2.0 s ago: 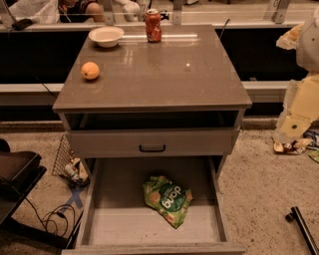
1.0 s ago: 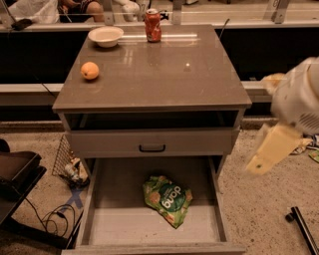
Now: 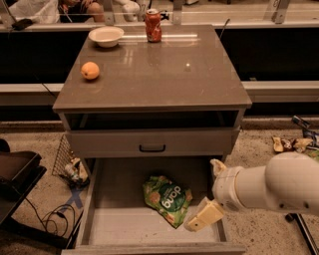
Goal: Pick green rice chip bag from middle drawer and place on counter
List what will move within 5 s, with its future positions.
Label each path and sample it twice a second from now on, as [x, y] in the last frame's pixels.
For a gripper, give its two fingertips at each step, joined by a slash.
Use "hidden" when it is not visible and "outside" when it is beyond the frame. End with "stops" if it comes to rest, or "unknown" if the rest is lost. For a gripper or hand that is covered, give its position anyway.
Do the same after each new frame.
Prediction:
green rice chip bag: [167, 200] [167, 200] [167, 200] [167, 200] [167, 200] [167, 200] [167, 200] [167, 200] [165, 199] [163, 200] [160, 201]
robot gripper: [187, 228]/[212, 161] [184, 222]/[212, 159] [181, 217]/[211, 157] [171, 219]/[202, 170] [168, 213]/[199, 172] [164, 218]/[195, 178] [159, 218]/[190, 180] [151, 217]/[181, 181] [145, 213]/[172, 182] [146, 210]/[167, 186] [148, 207]/[163, 190]

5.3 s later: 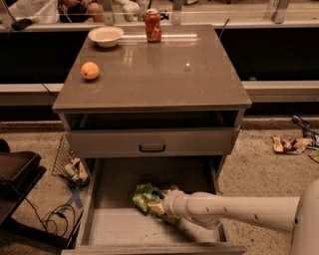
green rice chip bag: [159, 202] [160, 202] [165, 200] [185, 189] [190, 185] [199, 168] [210, 127] [203, 82] [195, 65] [186, 54] [178, 49]
robot gripper: [149, 205]/[159, 192] [151, 203]/[161, 191] [158, 198]/[166, 187] [177, 186]/[187, 175] [183, 182]/[194, 171] [192, 164]/[203, 153] [201, 122]/[213, 110] [192, 76]/[204, 63] [183, 60]/[195, 46] [175, 49]/[186, 38] [168, 45]/[178, 35]

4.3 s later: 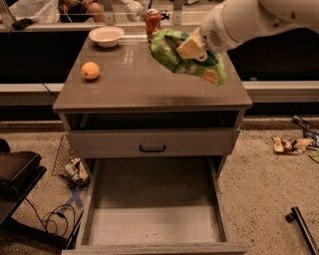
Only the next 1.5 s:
green rice chip bag: [188, 56] [181, 51] [182, 56] [182, 57]
robot gripper: [177, 51]/[188, 39] [170, 46]/[181, 36] [171, 52]/[181, 42] [170, 53]/[180, 43]

